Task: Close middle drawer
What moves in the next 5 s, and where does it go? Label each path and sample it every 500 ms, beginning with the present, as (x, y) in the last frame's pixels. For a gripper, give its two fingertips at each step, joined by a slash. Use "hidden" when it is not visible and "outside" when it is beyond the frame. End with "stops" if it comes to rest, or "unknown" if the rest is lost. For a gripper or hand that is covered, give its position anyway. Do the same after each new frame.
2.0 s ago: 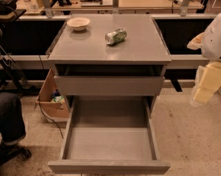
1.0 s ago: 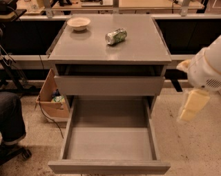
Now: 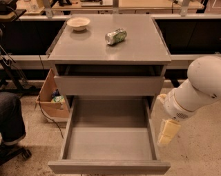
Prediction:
gray wooden drawer: (109, 137) (109, 137) (109, 137) (109, 137) (109, 137) (109, 137) (109, 137) (109, 127) (110, 119) (110, 114) (110, 114)
robot gripper: (158, 97)/(161, 145) (157, 105)/(159, 151) (151, 117)/(150, 159) (143, 128)/(140, 168) (140, 135)/(135, 172) (136, 139)/(131, 174) (131, 138)/(127, 169) (125, 135)/(123, 151) (123, 134)/(122, 141) (122, 134)/(121, 137) (123, 136)/(122, 139)

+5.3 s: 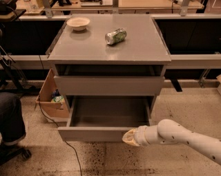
gray wooden drawer: (110, 114) (110, 114) (110, 114) (110, 113) (110, 111) (110, 108) (110, 105) (110, 101) stops
robot gripper: (123, 137)/(123, 140) (125, 136)/(124, 138) (126, 135)/(126, 137) (126, 133)/(126, 135) (122, 128)/(122, 130) (118, 124)/(118, 126) (114, 119)/(114, 121) (109, 114)/(109, 116) (107, 111)/(107, 113) stops

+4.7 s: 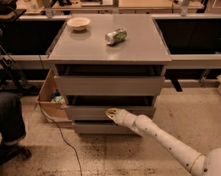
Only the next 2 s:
robot gripper: (106, 111)/(106, 113) (106, 111)/(106, 113) (106, 110)/(106, 112) (112, 115)/(112, 117) (121, 125)/(121, 127)

